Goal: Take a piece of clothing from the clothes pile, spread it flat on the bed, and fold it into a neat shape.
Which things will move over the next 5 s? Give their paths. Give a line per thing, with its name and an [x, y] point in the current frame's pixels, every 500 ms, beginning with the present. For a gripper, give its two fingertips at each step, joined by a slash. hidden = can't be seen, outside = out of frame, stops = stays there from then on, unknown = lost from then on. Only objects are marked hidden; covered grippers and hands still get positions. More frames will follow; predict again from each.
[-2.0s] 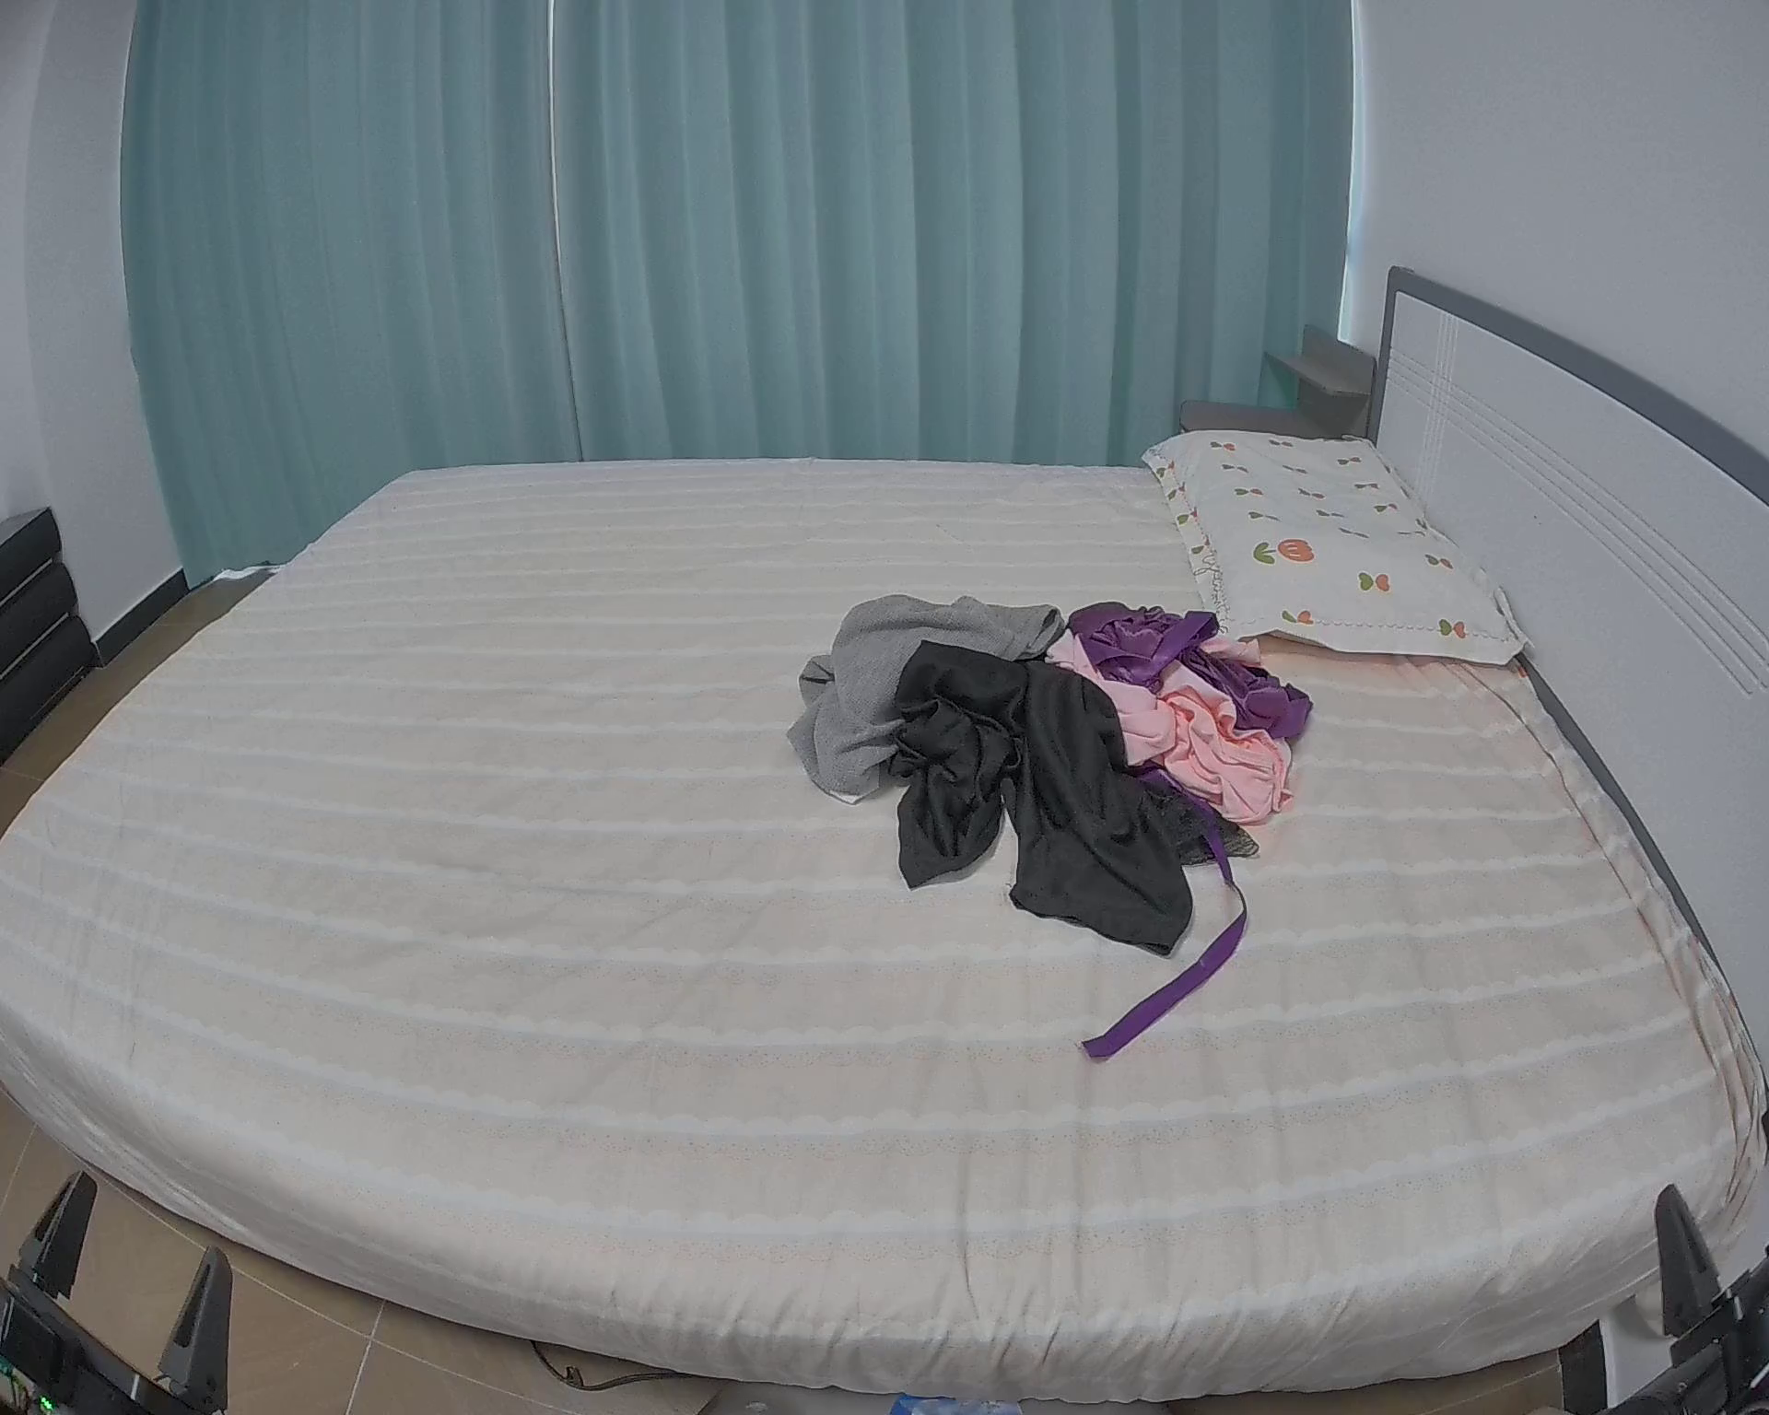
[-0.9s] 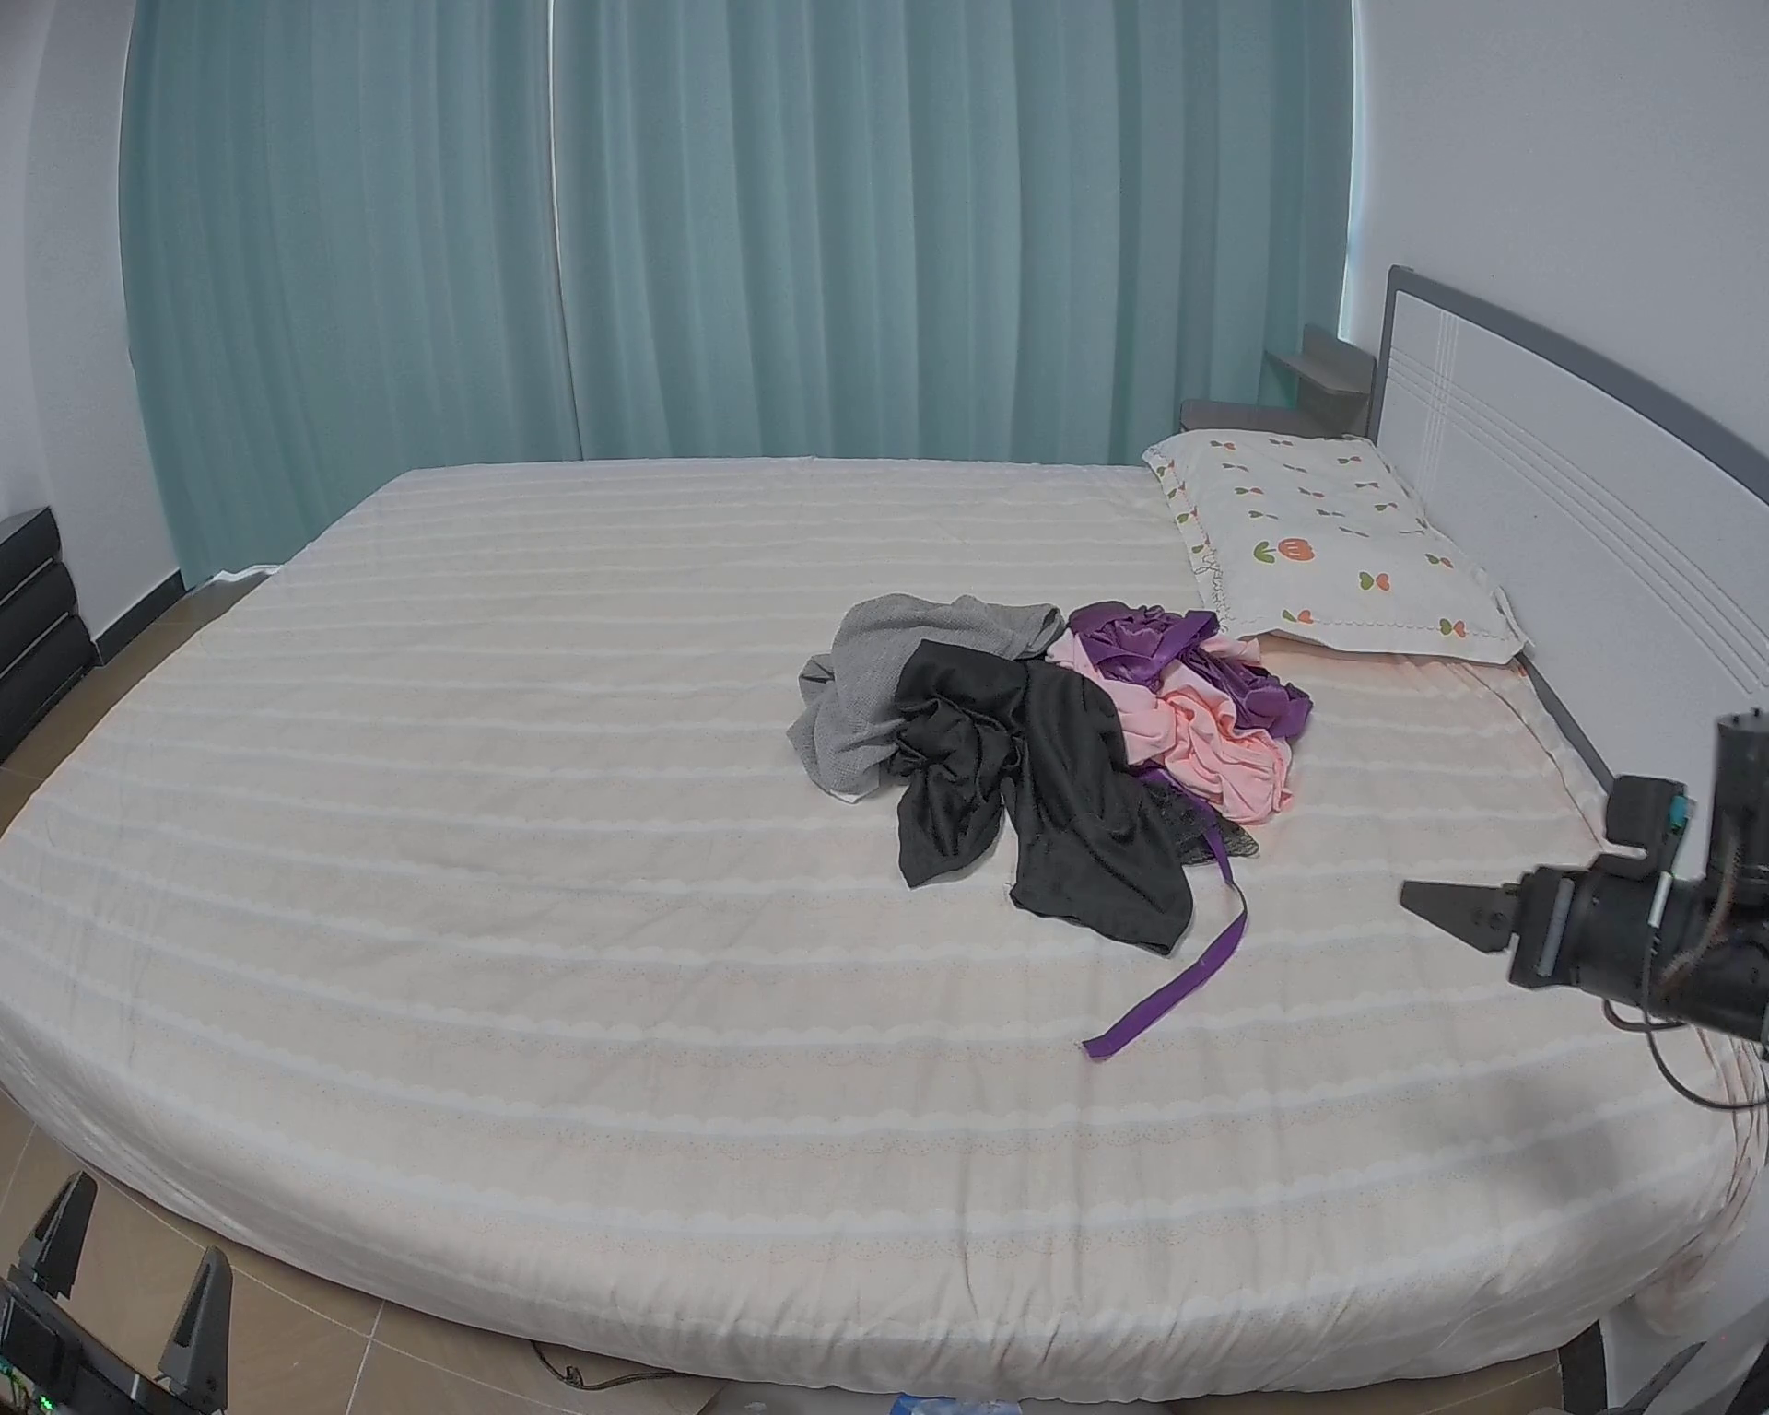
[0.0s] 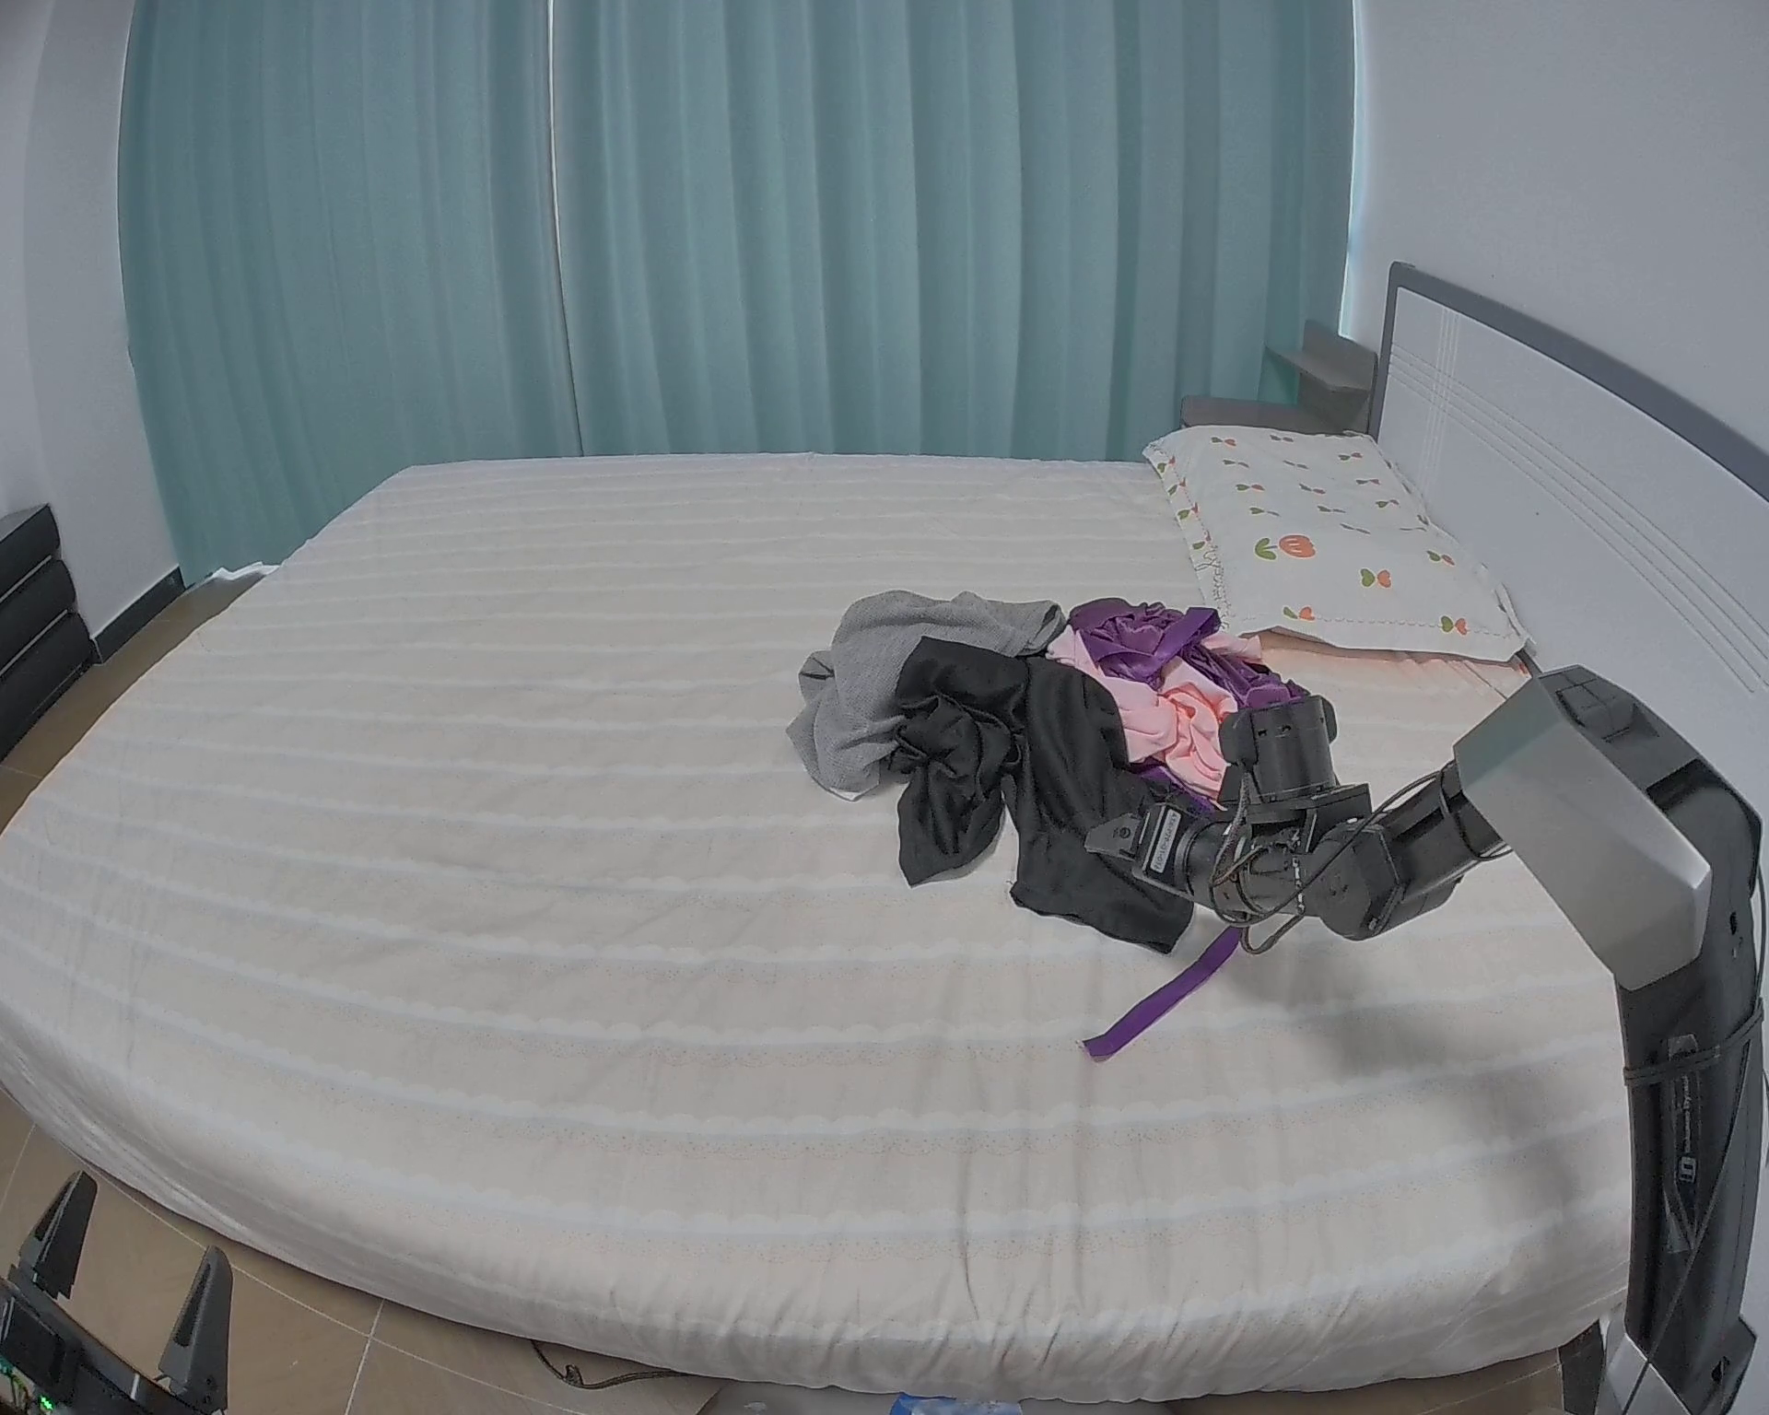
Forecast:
black shirt: [1045, 785] [1045, 785] [1045, 785] [1042, 788] [1040, 792] [1072, 821] [1106, 774] [1129, 773] [1135, 767] [1140, 761] [1157, 758]
robot's left gripper: [94, 1180]/[219, 1253] [93, 1180]/[219, 1253] [93, 1180]/[219, 1253] [93, 1180]/[219, 1253] [93, 1180]/[219, 1253] [93, 1173]/[224, 1258] [53, 1015]/[163, 1111] [330, 1050]/[457, 1135] [598, 1025]/[742, 1074] [769, 996]/[905, 1016] [859, 952]/[983, 964]
robot's right gripper: [1101, 846]/[1195, 888] [1104, 885]/[1194, 925] [1091, 879]/[1158, 907] [1105, 889]/[1110, 893] [1135, 886]/[1140, 891] [1168, 734]/[1173, 740] [1208, 552]/[1212, 560] [1213, 482]/[1216, 492] [1213, 474]/[1216, 484] [1220, 462]/[1223, 472] [1232, 438]/[1234, 449]

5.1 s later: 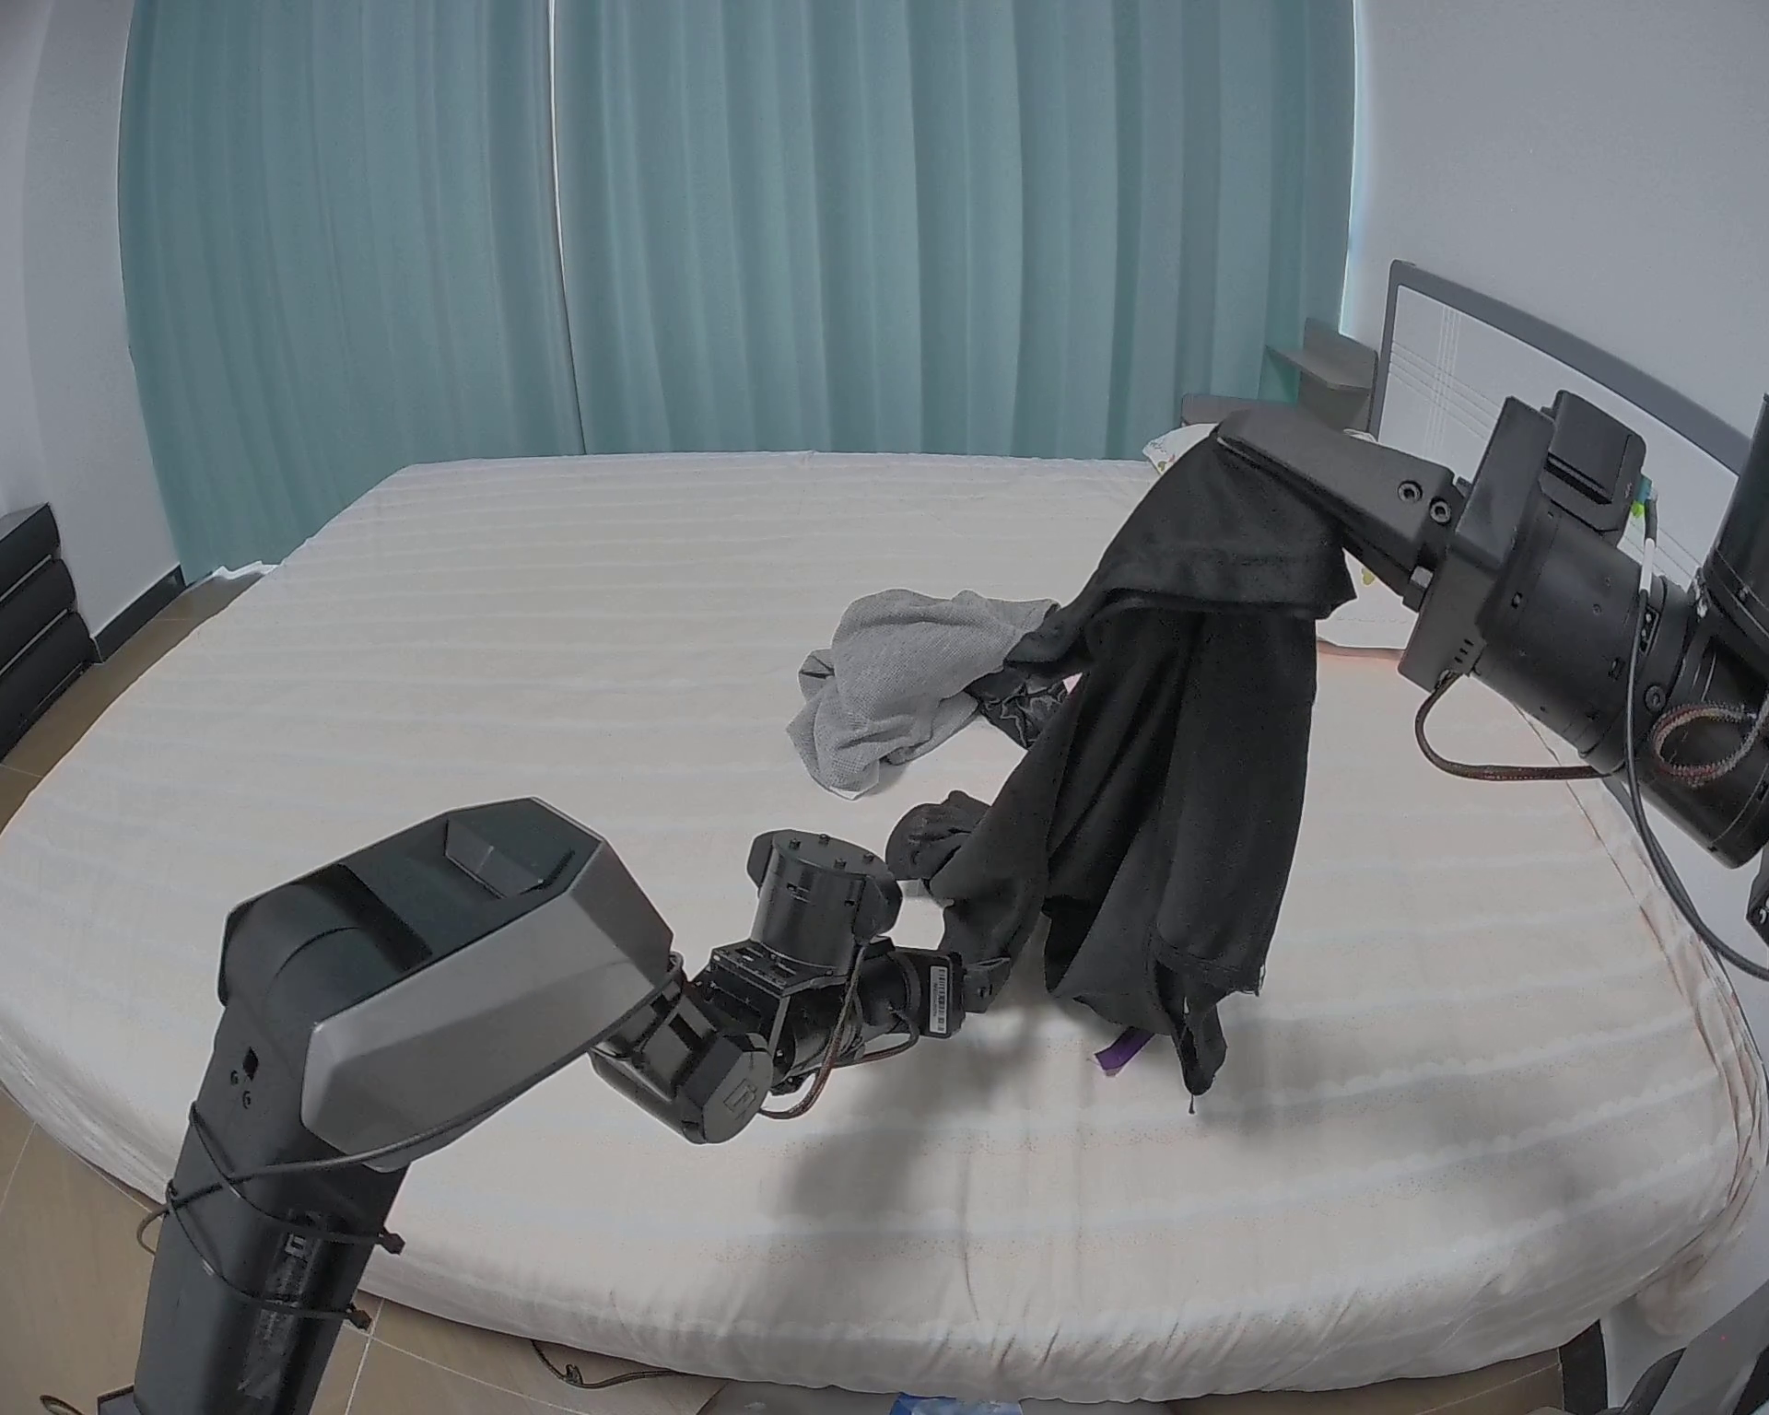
black shirt: [1161, 757] [1168, 752] [1175, 774] [1163, 830] [1093, 889] [1031, 940] [1006, 949] [997, 931] [1007, 923] [1029, 926] [1070, 931]
robot's left gripper: [872, 953]/[994, 965] [919, 956]/[986, 957] [932, 969]/[939, 968] [850, 950]/[858, 949] [749, 799]/[757, 795] [737, 833]/[743, 828] [734, 929]/[740, 925] [728, 950]/[734, 945] [720, 938]/[726, 933] [708, 919]/[715, 914] [705, 913]/[711, 907]
robot's right gripper: [1230, 435]/[1232, 446] [1231, 419]/[1233, 429] [1260, 431]/[1262, 442] [1278, 497]/[1281, 506] [1267, 504]/[1271, 512] [1174, 698]/[1179, 705] [1159, 800]/[1164, 807] [1172, 808]/[1176, 815] [1174, 806]/[1179, 813] [1188, 774]/[1192, 781] [1196, 764]/[1201, 771]

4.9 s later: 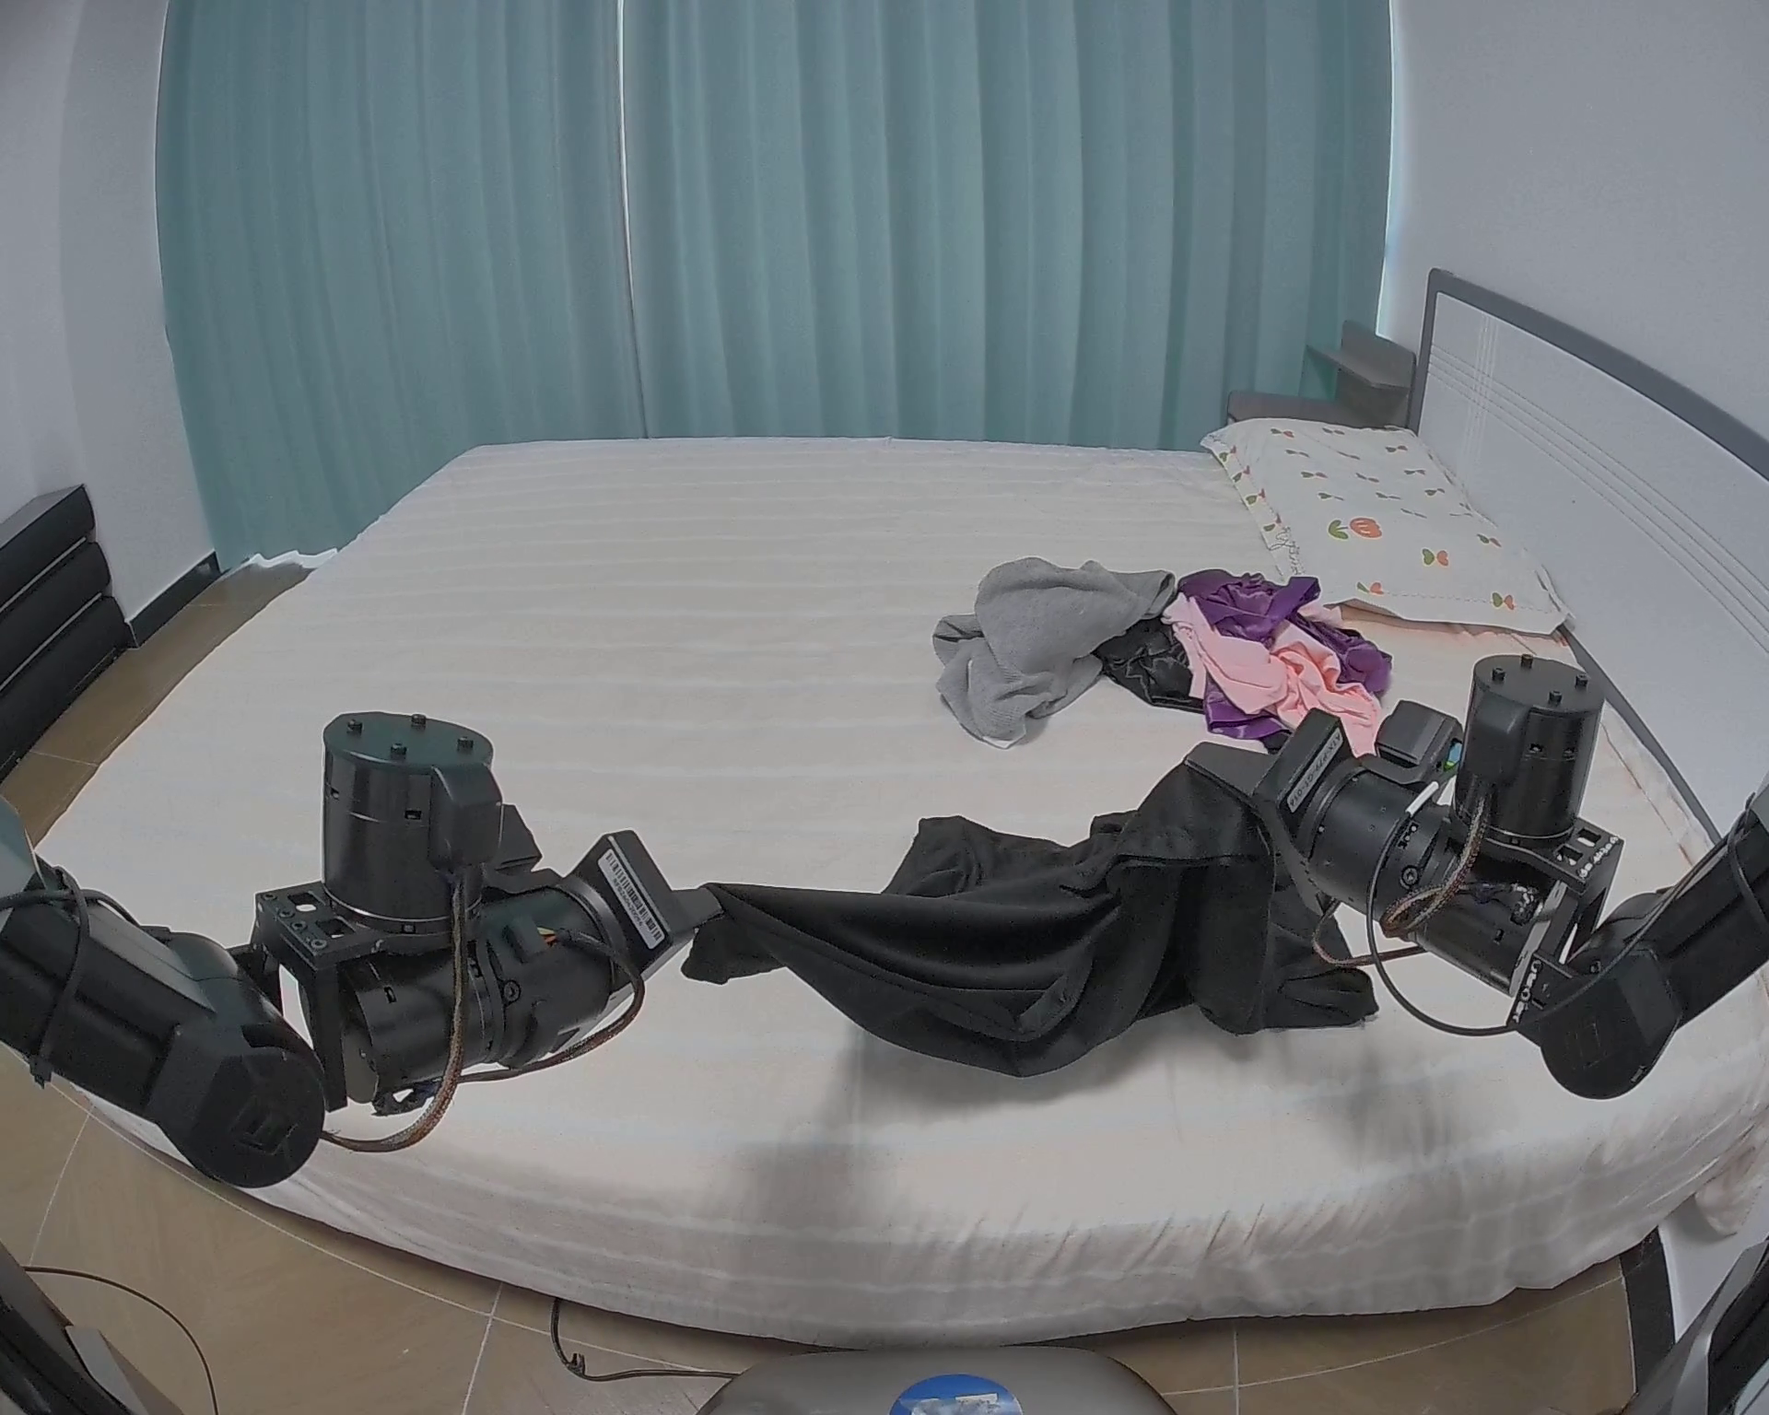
black shirt: [1064, 929] [1092, 940] [1099, 945] [1101, 927] [1106, 944] [1103, 940] [1085, 895] [1053, 877] [1020, 859] [1009, 965] [997, 1031]
robot's left gripper: [705, 914]/[711, 908] [705, 911]/[710, 905] [699, 904]/[706, 898] [671, 871]/[677, 865] [661, 892]/[667, 886] [598, 921]/[605, 915] [494, 721]/[499, 712] [551, 481]/[557, 471] [618, 539]/[624, 532] [673, 683]/[678, 677] [687, 772]/[725, 730]
robot's right gripper: [1198, 763]/[1202, 771] [1206, 766]/[1210, 774] [1219, 758]/[1225, 765] [1218, 701]/[1223, 708] [1268, 747]/[1272, 754] [1365, 735]/[1369, 743] [1571, 449]/[1571, 460] [1499, 328]/[1502, 339] [1360, 437]/[1363, 445] [1300, 588]/[1304, 595] [1267, 682]/[1286, 707]

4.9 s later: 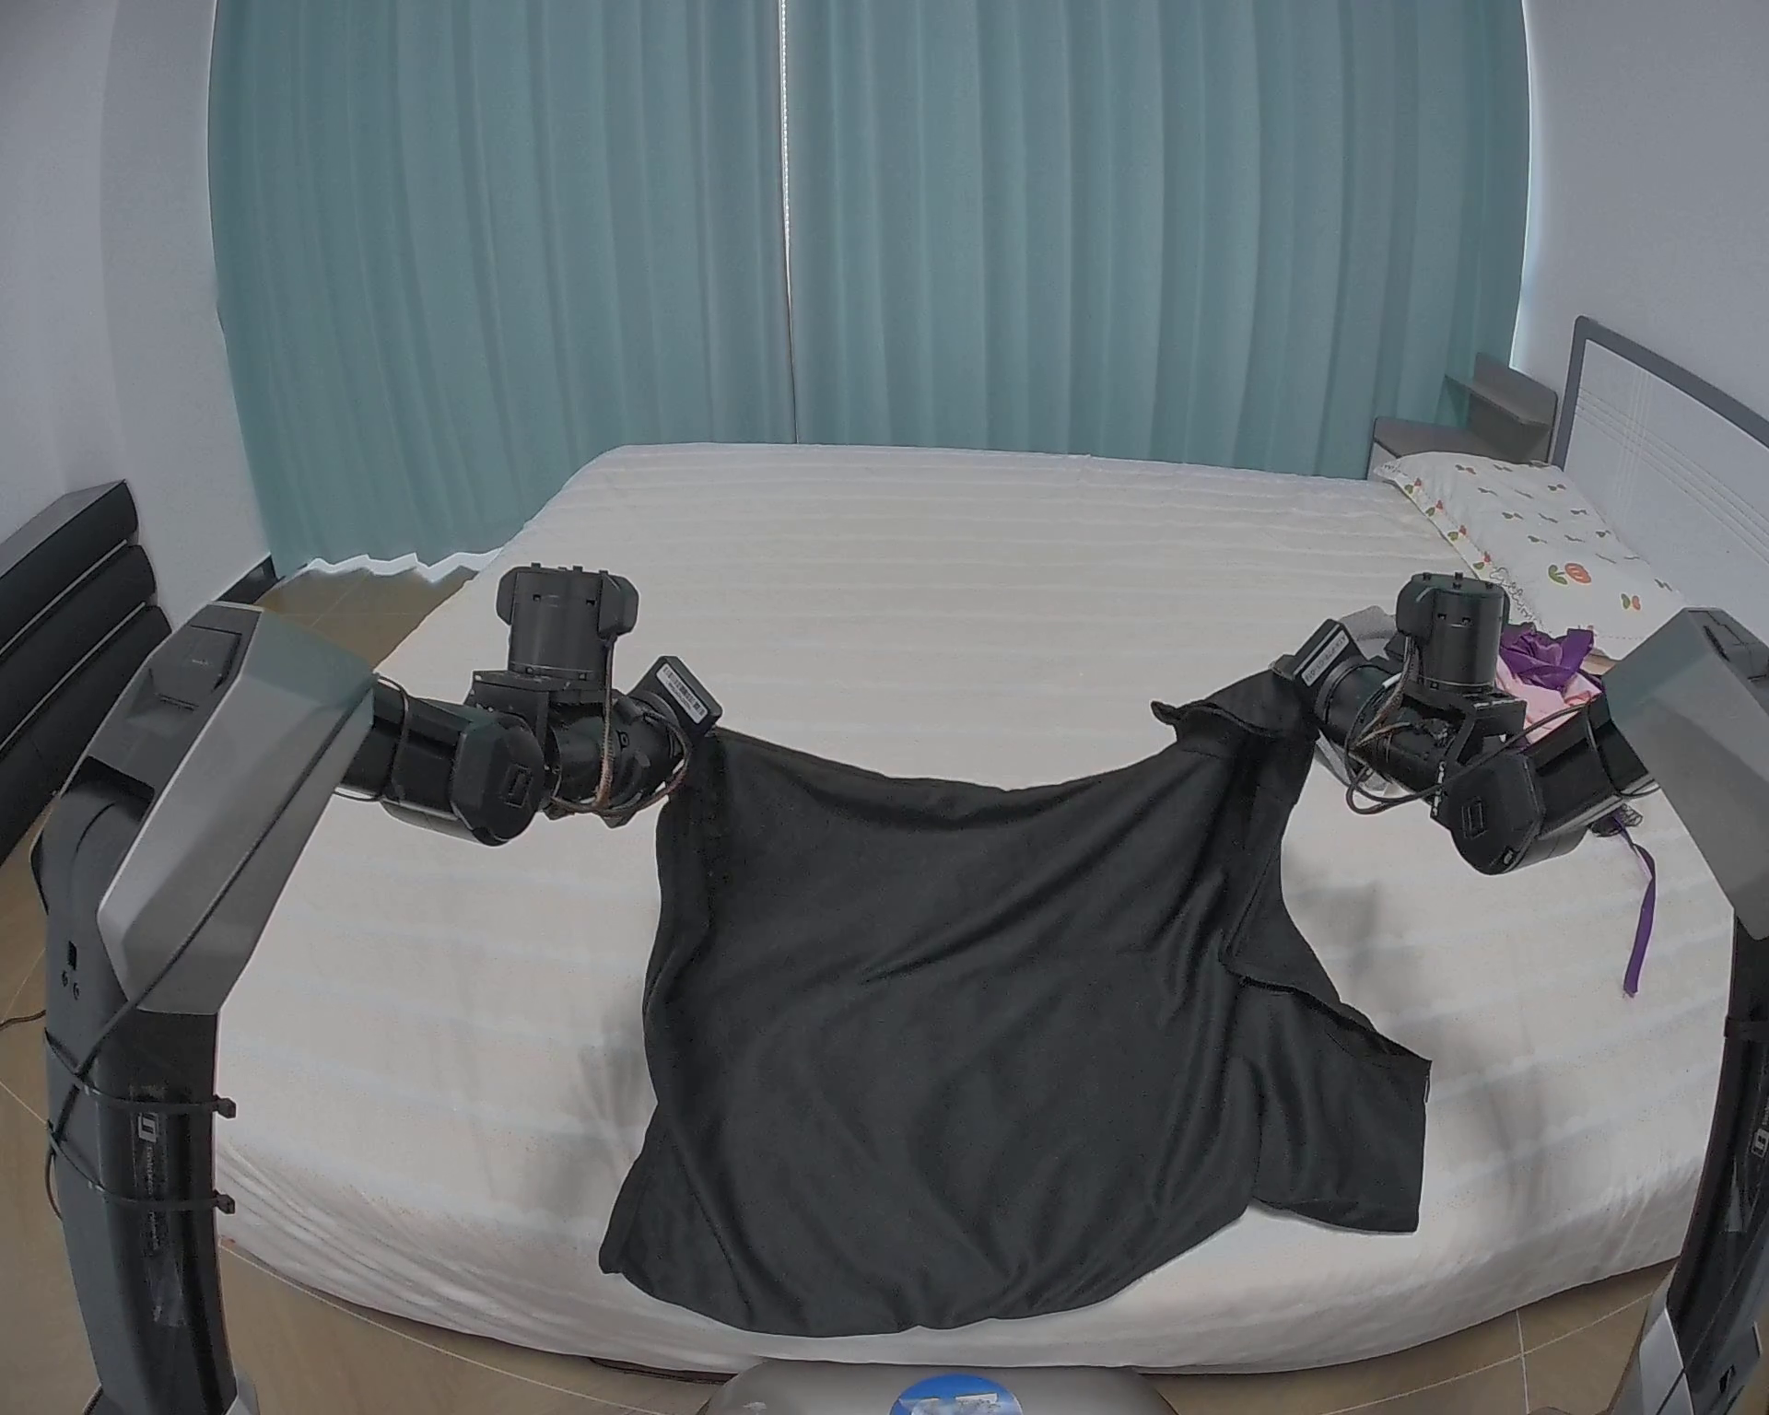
black shirt: [998, 1023] [995, 1067] [995, 1070] [995, 1070] [995, 1070] [995, 1070] [1002, 1066] [1006, 1064] [1006, 1064] [1006, 1064] [1002, 1042]
robot's left gripper: [695, 745]/[707, 731] [667, 862]/[741, 777] [627, 934]/[693, 834] [617, 970]/[676, 863] [609, 978]/[668, 870] [608, 973]/[666, 864] [610, 963]/[667, 853] [632, 889]/[691, 788] [662, 879]/[729, 797] [690, 892]/[752, 825] [694, 809]/[699, 804]
robot's right gripper: [1282, 675]/[1288, 683] [1228, 744]/[1295, 813] [1281, 724]/[1343, 798] [1233, 865]/[1309, 921] [1186, 906]/[1267, 956] [1232, 912]/[1240, 916] [1330, 821]/[1335, 824] [1303, 810]/[1373, 866] [1331, 797]/[1394, 865] [1323, 802]/[1387, 871] [1312, 810]/[1376, 878]

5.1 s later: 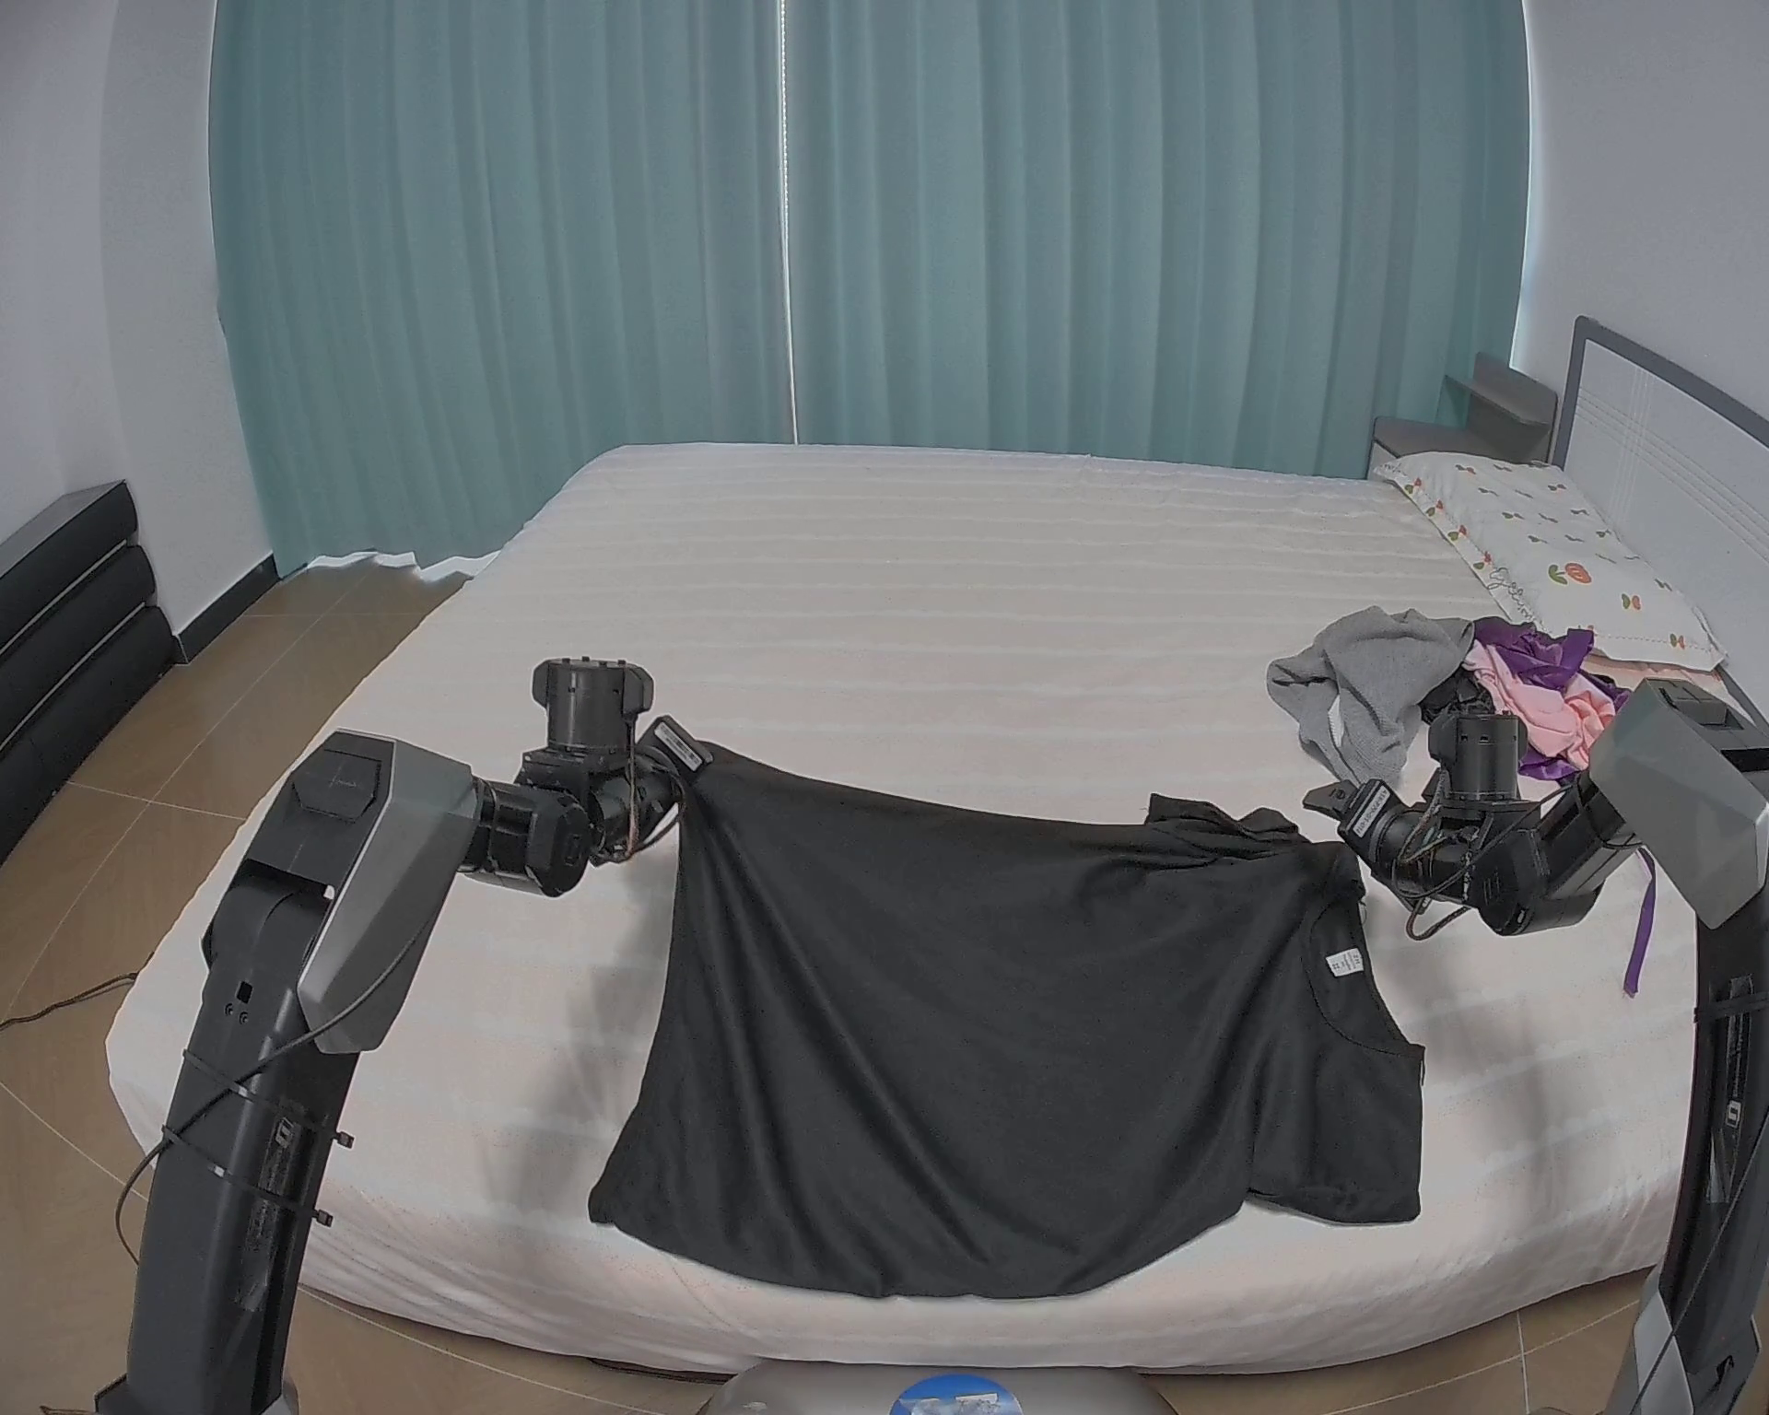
black shirt: [1001, 1036] [991, 1020] [982, 1004] [981, 992] [983, 990] [984, 989] [984, 989] [982, 968] [980, 945] [954, 944] [912, 956]
robot's left gripper: [676, 777]/[680, 773] [622, 711]/[626, 706] [621, 741]/[624, 736] [623, 748]/[626, 743] [621, 736]/[625, 730] [582, 829]/[646, 745] [542, 954]/[611, 864] [533, 1075]/[604, 975] [552, 1094]/[622, 991] [553, 1103]/[625, 1002] [514, 1123]/[596, 1037]
robot's right gripper: [1311, 809]/[1375, 877] [1287, 810]/[1351, 874] [1253, 823]/[1318, 877] [1295, 817]/[1299, 821] [1315, 741]/[1321, 747] [1295, 770]/[1356, 835] [1330, 861]/[1390, 933] [1339, 971]/[1398, 1045] [1335, 1002]/[1394, 1078] [1320, 1018]/[1382, 1091] [1318, 1022]/[1380, 1095]

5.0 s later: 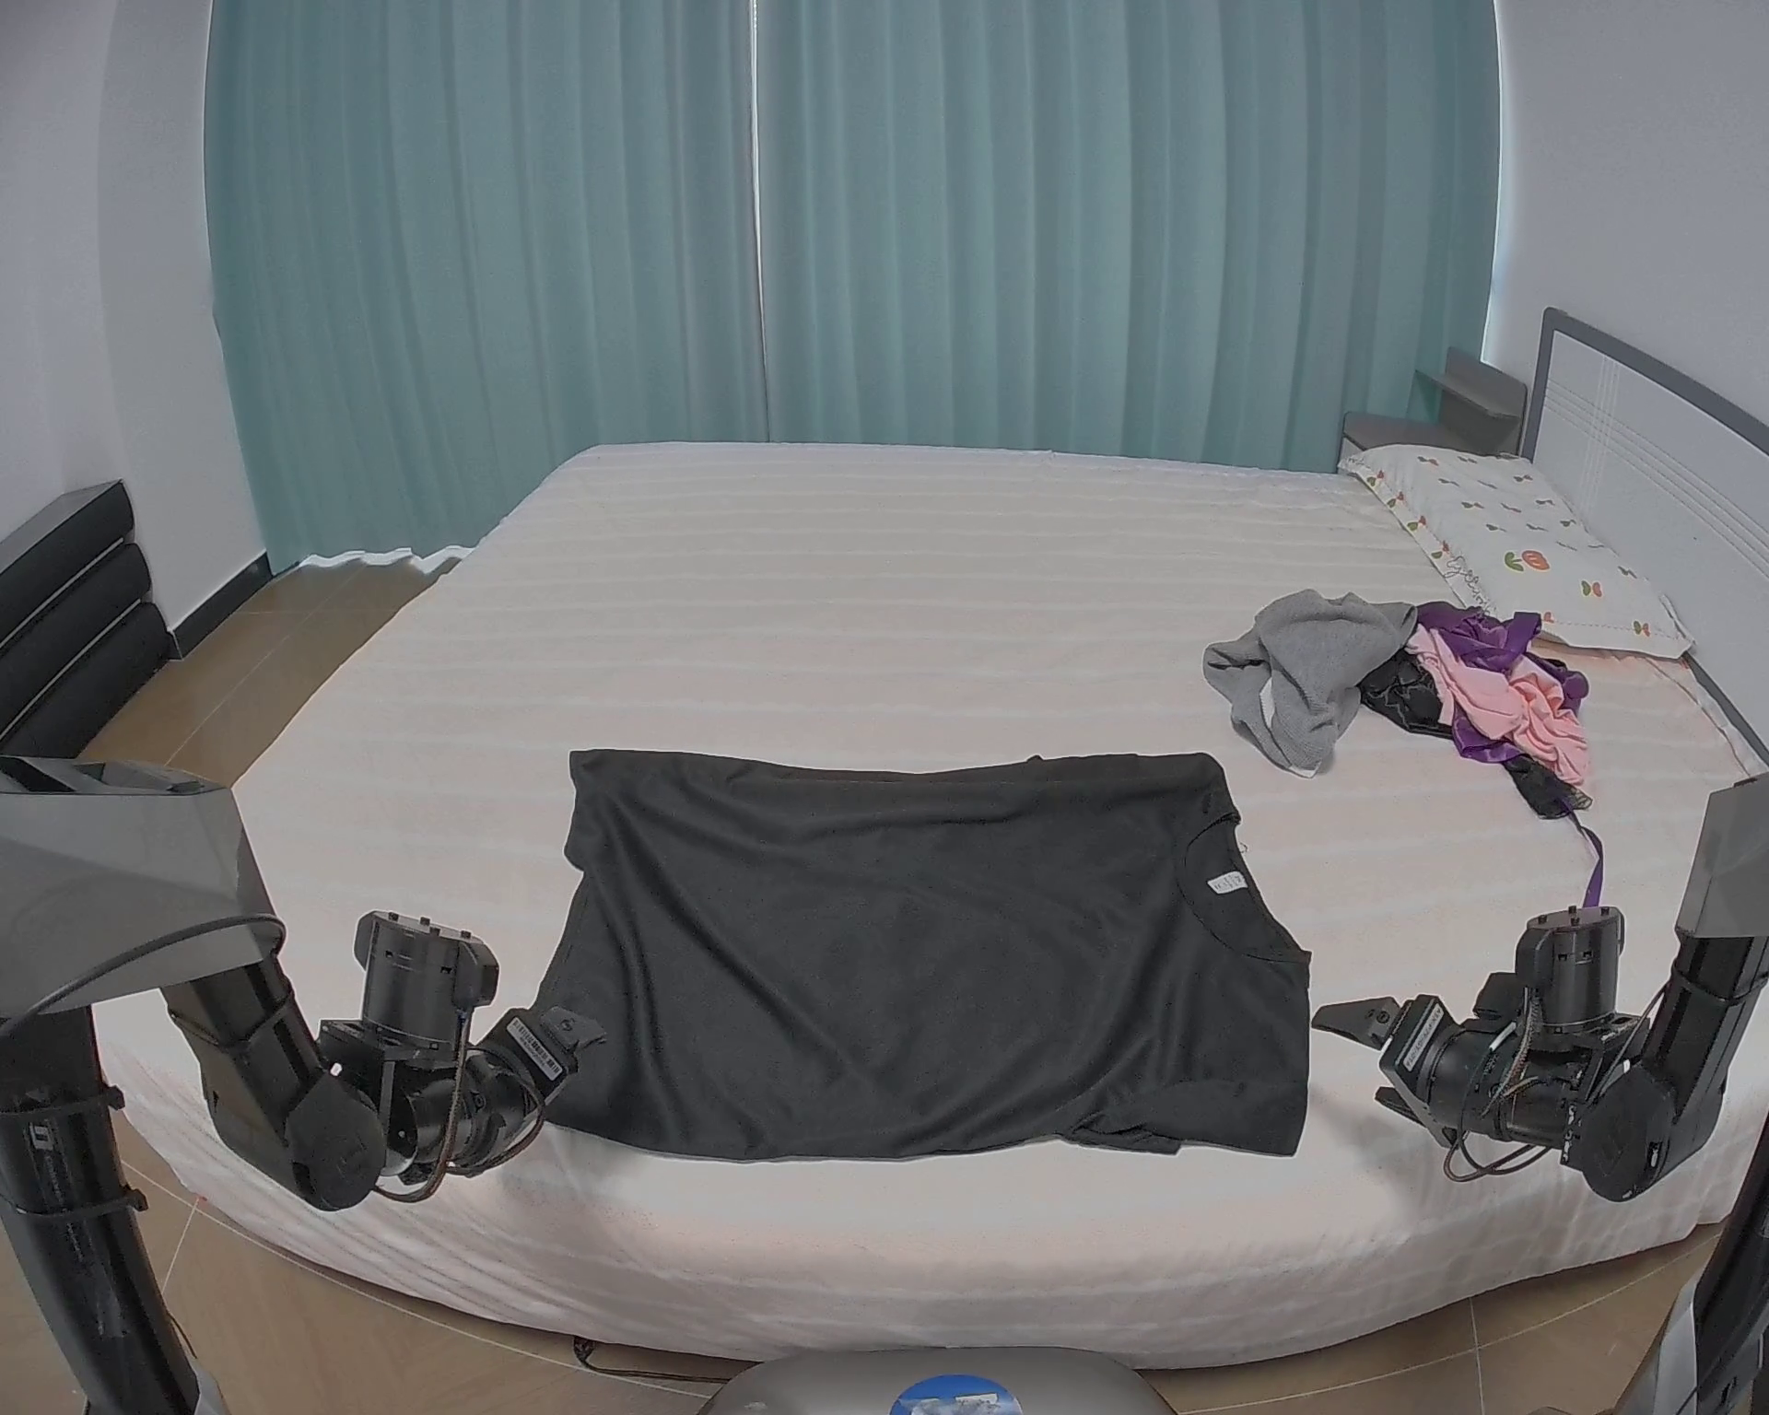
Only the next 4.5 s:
black shirt: [912, 956] [912, 956] [912, 956] [912, 953] [909, 951] [907, 912] stops
robot's left gripper: [514, 1123]/[596, 1037] [499, 1116]/[580, 1035] [513, 1067]/[517, 1062] [500, 1052]/[504, 1047] [499, 1048]/[504, 1042] stops
robot's right gripper: [1318, 1022]/[1380, 1095] [1319, 1022]/[1381, 1094] [1287, 1020]/[1350, 1088] [1238, 1034]/[1311, 1090] [1271, 992]/[1275, 995] [1268, 862]/[1271, 866] [1227, 836]/[1287, 894] [1221, 906]/[1288, 959] [1175, 947]/[1248, 984] [1144, 948]/[1221, 981]

